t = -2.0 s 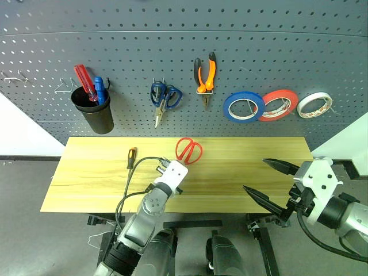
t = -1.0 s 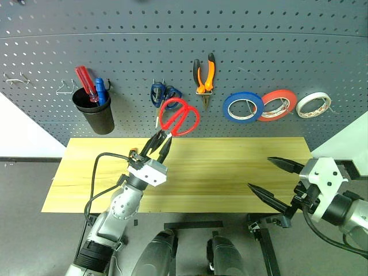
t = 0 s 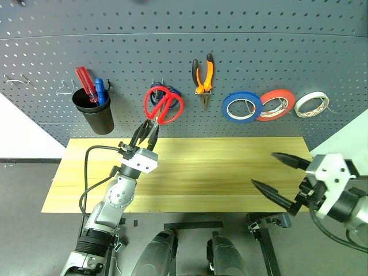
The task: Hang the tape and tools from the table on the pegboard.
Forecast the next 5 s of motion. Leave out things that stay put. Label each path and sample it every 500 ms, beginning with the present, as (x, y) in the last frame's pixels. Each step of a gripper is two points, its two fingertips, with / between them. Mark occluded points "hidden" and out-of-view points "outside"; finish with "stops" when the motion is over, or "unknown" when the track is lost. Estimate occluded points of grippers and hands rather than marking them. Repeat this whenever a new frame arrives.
red-handled scissors: (161, 110) (157, 107) (156, 107) (159, 109) (164, 109) (166, 109) (164, 107) (154, 108) stops
orange and black screwdriver: hidden hidden hidden hidden (131, 166) (131, 166) (130, 166) (125, 170) stops
left gripper: (148, 119)/(158, 124) (143, 116)/(154, 122) (143, 115)/(153, 121) (146, 117)/(156, 123) (152, 117)/(161, 123) (154, 117)/(162, 122) (153, 115)/(163, 120) (148, 121)/(167, 132) (131, 139)/(154, 146) (111, 153)/(137, 154) (109, 161)/(136, 161)
right gripper: (271, 154)/(251, 179) (292, 130)/(269, 160) (298, 125)/(273, 156) (297, 126)/(273, 156) (296, 127)/(272, 157) (296, 128)/(272, 158) (295, 128)/(270, 158) (294, 129)/(270, 160) (294, 131)/(270, 164) (294, 135)/(270, 170) (292, 141)/(269, 174)

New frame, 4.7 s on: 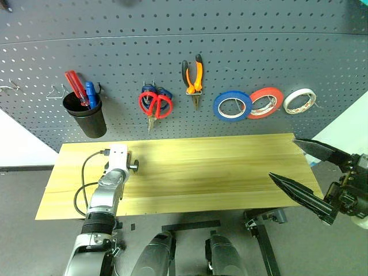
orange and black screwdriver: (124, 170) (124, 170) (124, 170) (125, 170) (128, 170) (139, 164) (155, 144) (151, 99) (146, 55) (119, 48) (98, 46)
left gripper: (109, 160)/(137, 160) (109, 162)/(136, 162) (108, 164)/(136, 163) (111, 166)/(134, 165) (124, 167)/(129, 167) (136, 161)/(142, 162) (154, 140)/(160, 142) (147, 95)/(156, 99) (141, 51)/(153, 56) (113, 43)/(126, 48) (92, 42)/(106, 45)
right gripper: (292, 140)/(269, 173) (293, 141)/(269, 175) (293, 143)/(270, 176) (295, 143)/(271, 177) (295, 143)/(272, 176) (297, 141)/(273, 173) (296, 141)/(273, 173) (296, 141)/(273, 172) (296, 141)/(273, 172) (296, 141)/(273, 172) (300, 132)/(278, 164)

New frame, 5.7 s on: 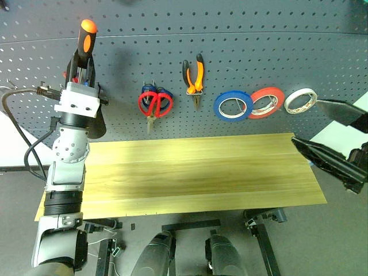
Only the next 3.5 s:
red-handled scissors: (154, 109) (153, 109) (154, 109) (151, 109) (153, 108) (155, 112) (157, 121) (159, 125)
orange and black screwdriver: (84, 54) (86, 62) (82, 72) (74, 75) (68, 88) (71, 100) (82, 110) (88, 116)
left gripper: (78, 49)/(91, 53) (79, 58)/(93, 62) (76, 70)/(89, 73) (65, 74)/(81, 76) (62, 64)/(96, 73) (72, 35)/(123, 49) (119, 38)/(164, 56) (163, 109)/(184, 128)
right gripper: (313, 101)/(292, 137) (320, 90)/(297, 129) (325, 86)/(302, 125) (325, 87)/(302, 124) (322, 89)/(300, 126) (321, 92)/(297, 128) (313, 107)/(285, 136) (297, 141)/(267, 154)

